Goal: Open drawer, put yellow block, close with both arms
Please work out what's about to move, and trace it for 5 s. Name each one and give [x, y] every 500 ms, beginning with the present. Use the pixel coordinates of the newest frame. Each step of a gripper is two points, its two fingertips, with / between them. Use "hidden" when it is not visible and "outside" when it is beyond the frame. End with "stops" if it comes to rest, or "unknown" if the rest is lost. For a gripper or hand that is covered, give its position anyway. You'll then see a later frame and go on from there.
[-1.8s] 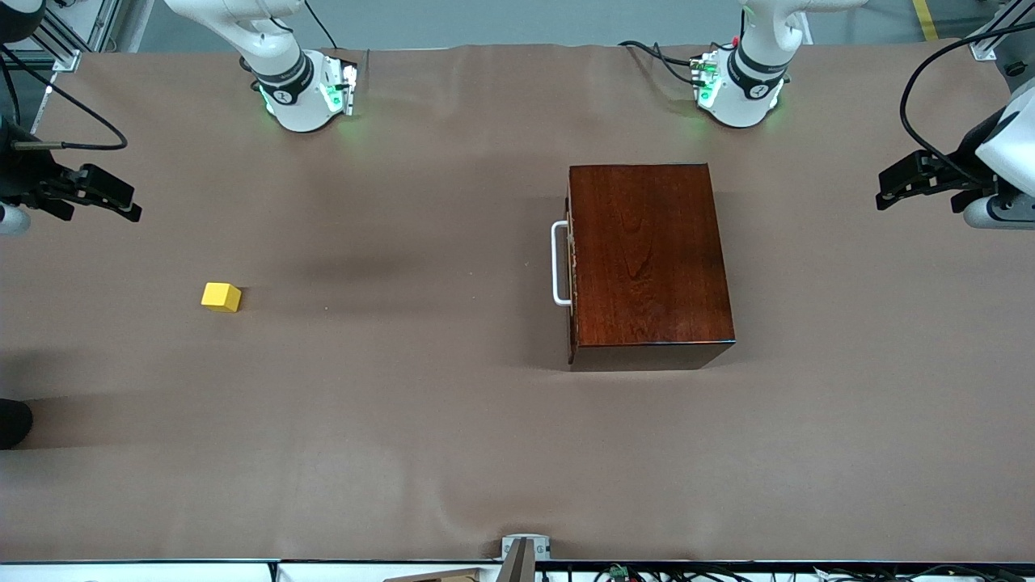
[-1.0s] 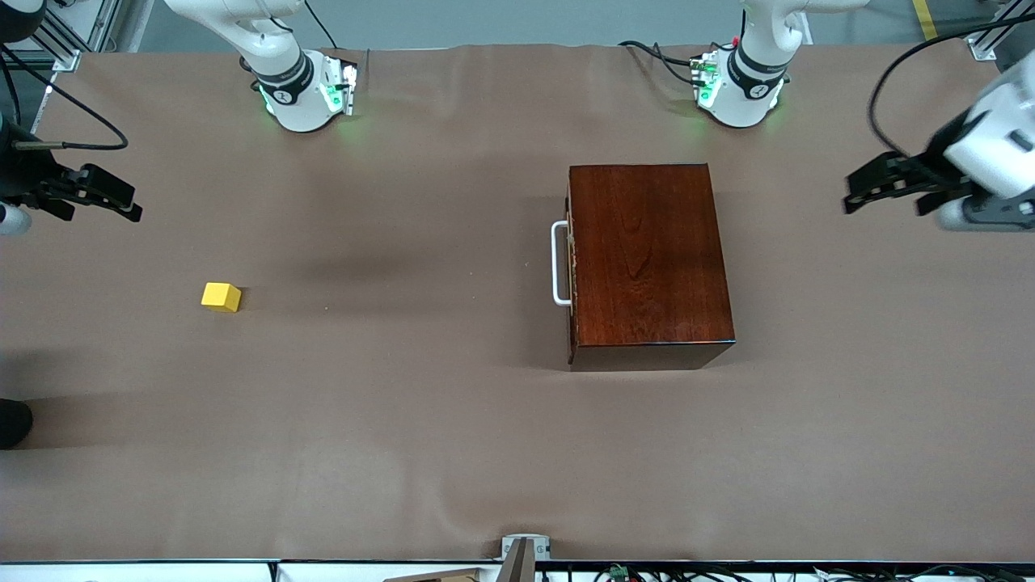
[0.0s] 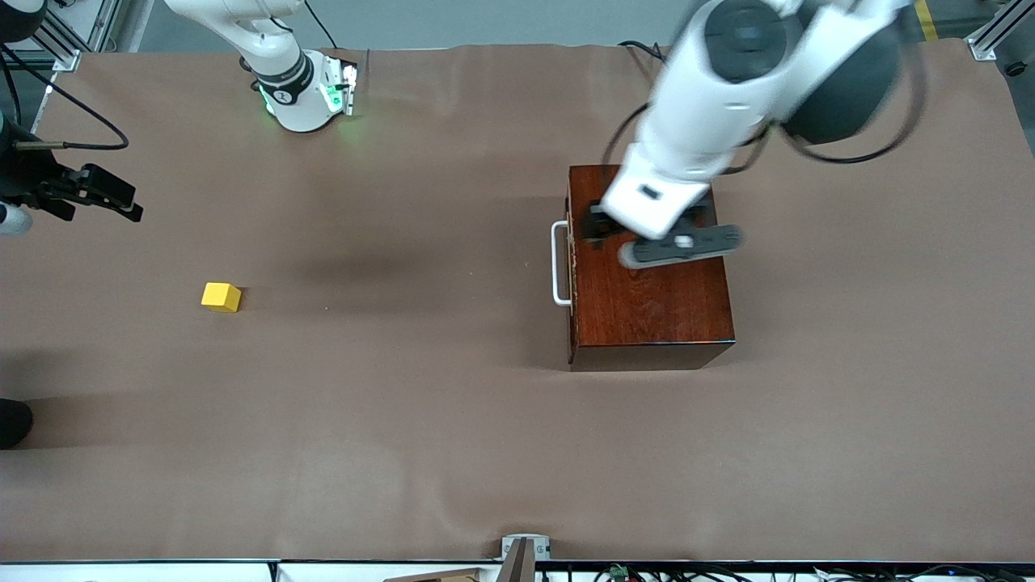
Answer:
wooden drawer with white handle: [637, 265] [637, 265] [637, 265] [637, 265] [637, 265] [635, 265] [627, 265] [605, 266] [596, 267] [577, 267] [551, 267]
robot's left gripper: [597, 244]/[657, 235] [507, 258]/[560, 250] [505, 267]/[552, 261] [509, 271]/[554, 265] [517, 268]/[560, 261] [515, 270]/[558, 264] [498, 276]/[542, 270] [473, 279]/[517, 274] [467, 277]/[511, 270] [456, 275]/[501, 270] [421, 269]/[467, 270]

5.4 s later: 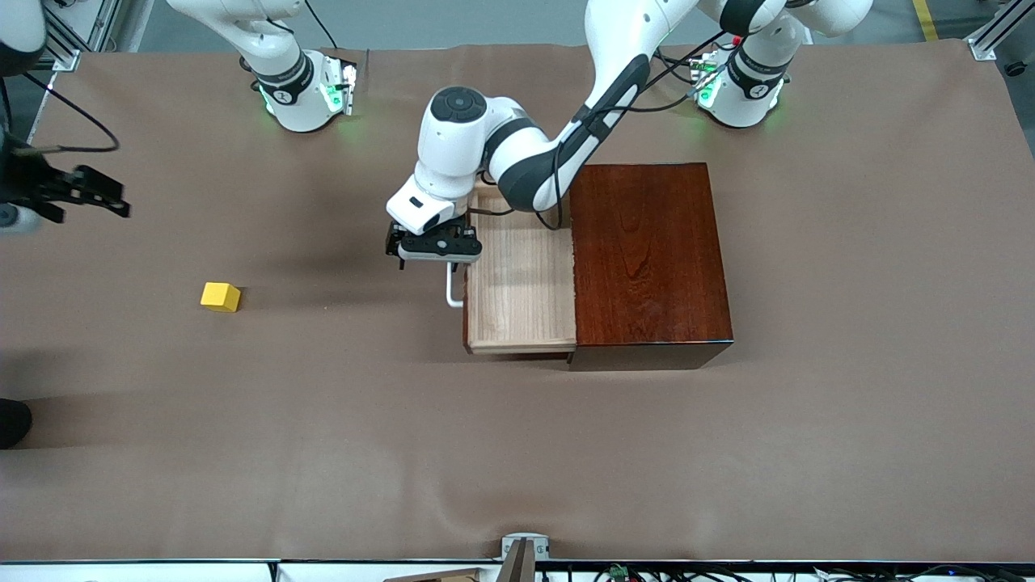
yellow block: [222, 297] [222, 297] [222, 297] [222, 297] [218, 299] [200, 283] [225, 246] [397, 242] [499, 267] [513, 300] [514, 306]
robot's left gripper: [401, 266]/[449, 268] [399, 273]/[453, 273] [492, 311]/[547, 297] [601, 353]/[653, 329] [703, 365]/[755, 340] [788, 351]/[845, 333] [887, 290]/[950, 282] [856, 245]/[924, 247] [844, 242]/[911, 244] [832, 241]/[898, 245] [828, 241]/[894, 245]
robot's right gripper: [64, 216]/[125, 211] [87, 215]/[140, 211] [163, 259]/[207, 257] [196, 285]/[236, 285] [210, 296]/[235, 297] [180, 281]/[207, 281] [209, 241]/[240, 242] [404, 222]/[435, 224] [492, 261]/[521, 262] [501, 299]/[528, 300] [489, 299]/[534, 302]

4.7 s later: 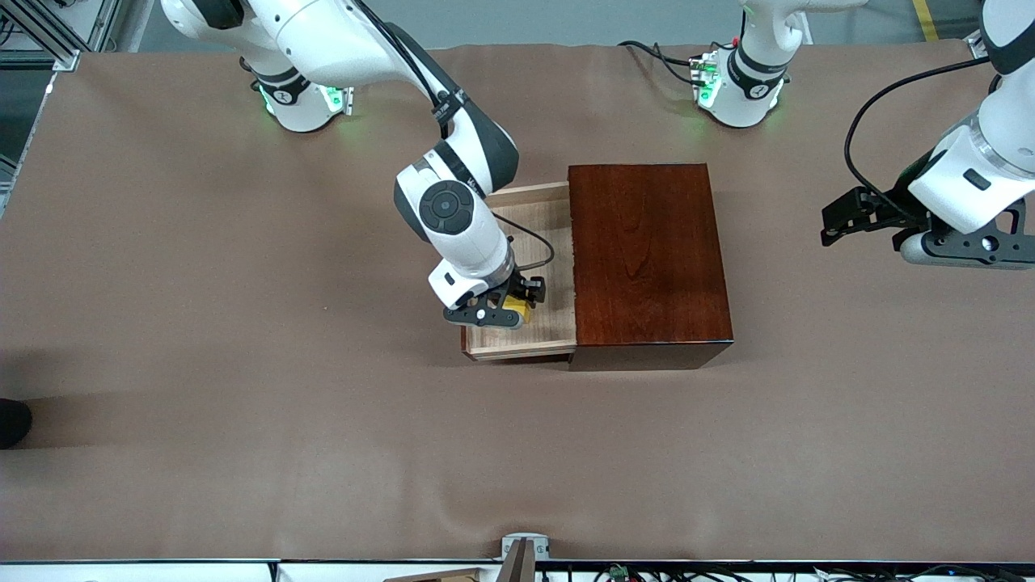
robot's left gripper: [826, 241]/[892, 245] [827, 242]/[892, 244] [749, 249]/[809, 238] [628, 266]/[680, 242] [517, 270]/[557, 238] [453, 280]/[476, 242] [426, 275]/[435, 238] [420, 270]/[426, 232] [445, 289]/[444, 248] [455, 279]/[455, 238] [467, 280]/[467, 240]
robot's right gripper: [499, 301]/[531, 304] [461, 284]/[509, 290] [291, 237]/[350, 243] [108, 221]/[169, 220] [67, 207]/[130, 207] [53, 194]/[118, 193] [60, 208]/[124, 207] stops

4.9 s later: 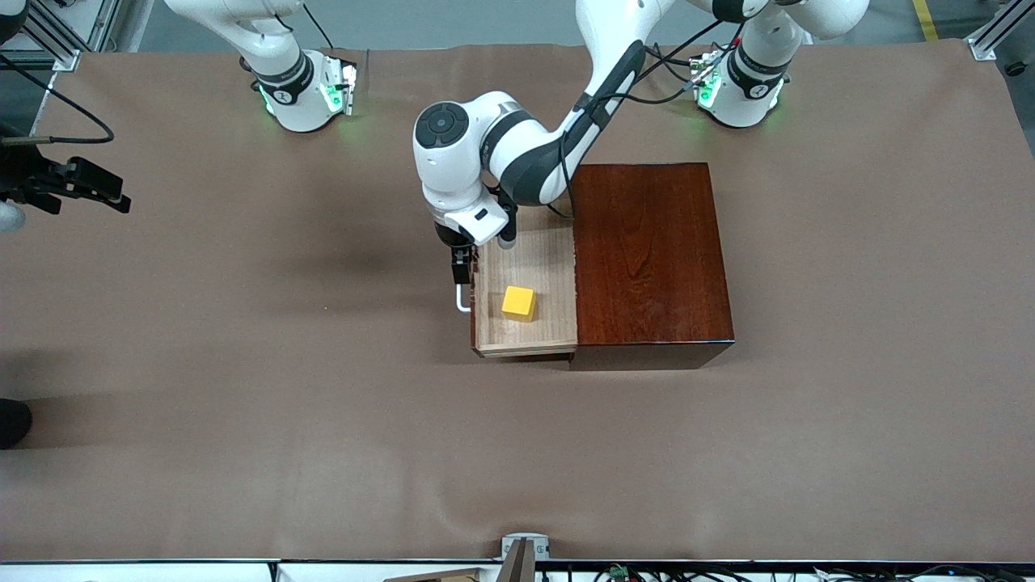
yellow block: [519, 302] [531, 302] [543, 302] [564, 301] [579, 299] hidden hidden hidden hidden hidden hidden
wooden drawer with white handle: [542, 268] [558, 268] [578, 268] [604, 268] [625, 266] [636, 265] stops
robot's left gripper: [464, 280]/[464, 239] [478, 279]/[478, 239] [495, 278]/[494, 237] [534, 283]/[531, 242] [555, 288]/[551, 247] [566, 288]/[561, 247] [570, 287]/[566, 246] [570, 287]/[565, 246] [550, 274]/[547, 233] [600, 298]/[593, 250] [730, 358]/[717, 301]

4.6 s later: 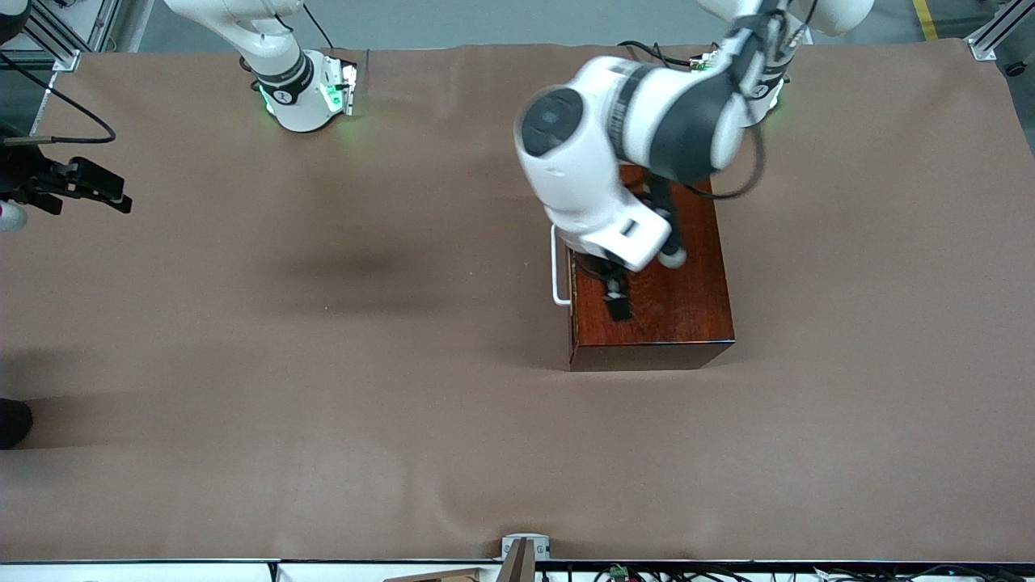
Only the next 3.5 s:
robot's left gripper: [623, 313]/[615, 263] [761, 365]/[746, 306] [910, 356]/[895, 292] [962, 296]/[963, 237] [937, 247]/[977, 208] [907, 210]/[973, 199] [896, 188]/[966, 191] [897, 187]/[969, 190]

